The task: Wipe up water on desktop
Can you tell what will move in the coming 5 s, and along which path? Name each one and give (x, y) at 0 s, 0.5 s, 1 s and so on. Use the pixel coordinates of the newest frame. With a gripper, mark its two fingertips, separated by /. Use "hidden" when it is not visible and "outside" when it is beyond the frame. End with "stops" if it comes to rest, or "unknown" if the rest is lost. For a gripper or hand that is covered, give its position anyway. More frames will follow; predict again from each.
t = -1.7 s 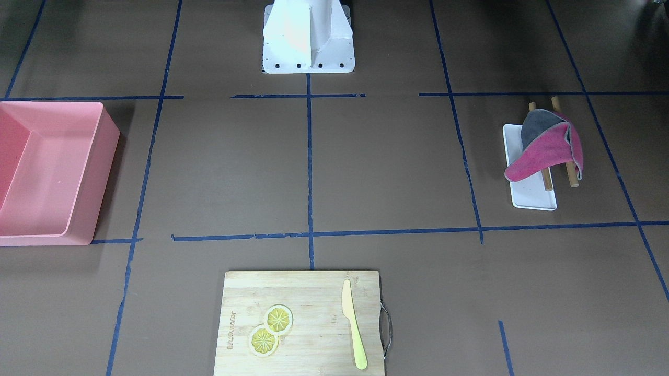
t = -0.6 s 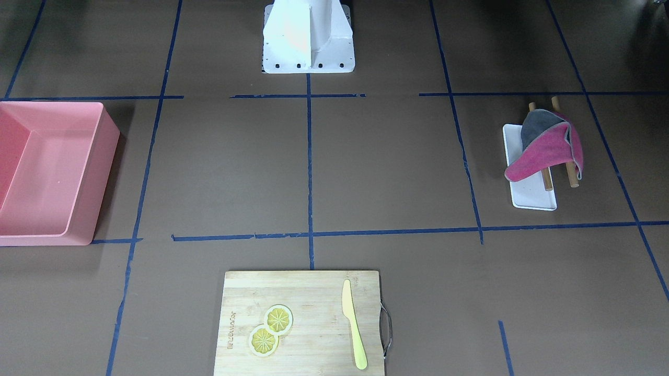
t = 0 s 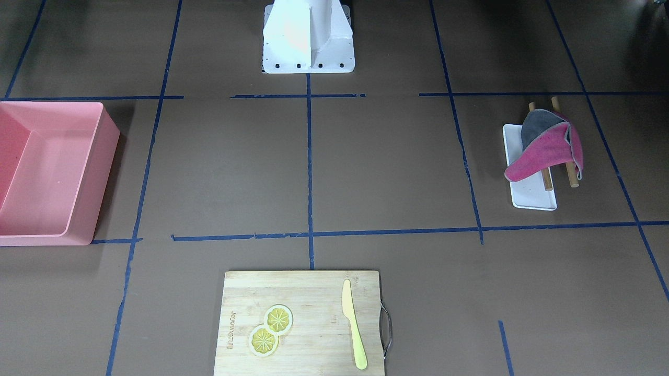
pink and grey cloth: (548, 145) (548, 145) (548, 145) (548, 145) (549, 145) (550, 145) (534, 147) (518, 149) (449, 141) (379, 134) (337, 126)
robot's left gripper: outside (656, 157)/(618, 148) (599, 143)/(561, 137) (587, 141)/(551, 136) (573, 142)/(560, 140) (567, 137)/(566, 137) (564, 137)/(563, 137) (535, 142)/(535, 143) (453, 129)/(452, 129) (384, 114)/(383, 115) (341, 112)/(341, 113)
robot's right gripper: outside outside outside outside outside outside outside outside (4, 145)/outside (141, 155)/(94, 186) (259, 117)/(224, 151)

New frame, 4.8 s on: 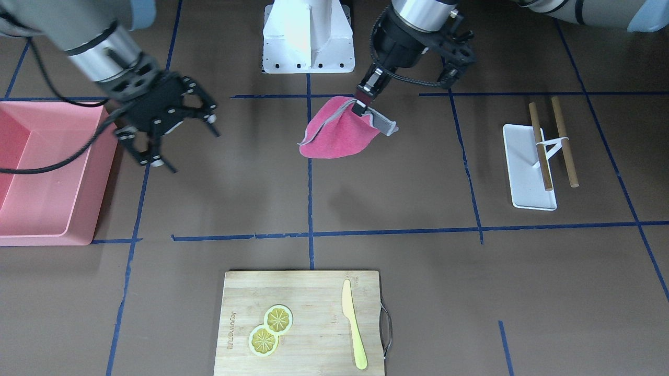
pink and grey cloth: (343, 129) (331, 121) (320, 113) (313, 107) (311, 105) (309, 102) (288, 116) (266, 130) (251, 138) (238, 145) (226, 151)
robot's left gripper: (356, 114)/(355, 115) (333, 107)/(333, 108) (319, 94)/(319, 94) (308, 83)/(308, 84) (305, 81)/(304, 81) (307, 82)/(305, 83) (326, 88)/(310, 96) (389, 114)/(357, 122) (441, 119)/(401, 117) (552, 126)/(508, 118) (657, 117)/(613, 115)
robot's right gripper: (214, 138)/(173, 170) (284, 105)/(253, 139) (294, 103)/(265, 136) (301, 101)/(274, 133) (307, 98)/(281, 129) (301, 112)/(294, 121) (291, 120)/(290, 122) (264, 137)/(263, 139) (226, 154)/(224, 155) (216, 153)/(214, 154) (210, 153)/(208, 154)

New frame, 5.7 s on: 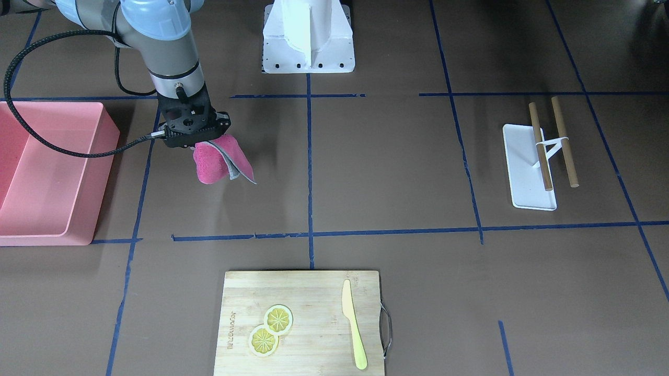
pink and grey cloth: (222, 159) (235, 162) (249, 166) (248, 169) (230, 170) (234, 170) (241, 170) (240, 180) (239, 189) (192, 185) (116, 172)
robot's right gripper: (206, 155)/(204, 156) (211, 149)/(209, 150) (218, 155)/(216, 155) (277, 159)/(276, 159) (230, 159)/(228, 159) (171, 161)/(170, 161) (241, 162)/(240, 161) (292, 164)/(290, 164) (241, 181)/(239, 181) (191, 179)/(189, 179) (124, 164)/(122, 164)

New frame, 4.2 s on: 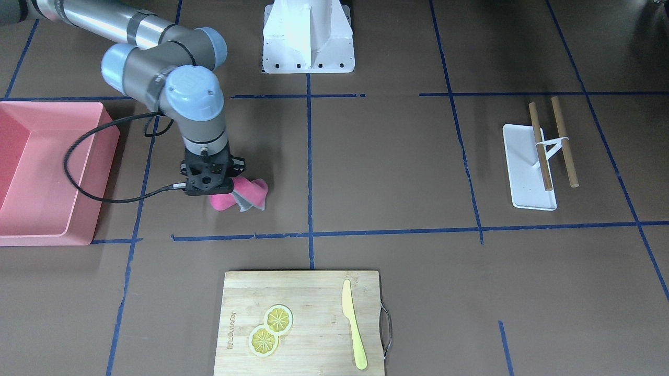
pink and grey cloth: (238, 193) (162, 180) (85, 167) (25, 160) (32, 178) (36, 187) stops
robot's right gripper: (222, 186)/(220, 187) (170, 170)/(167, 170) (90, 158)/(87, 159) outside outside outside outside outside outside outside outside

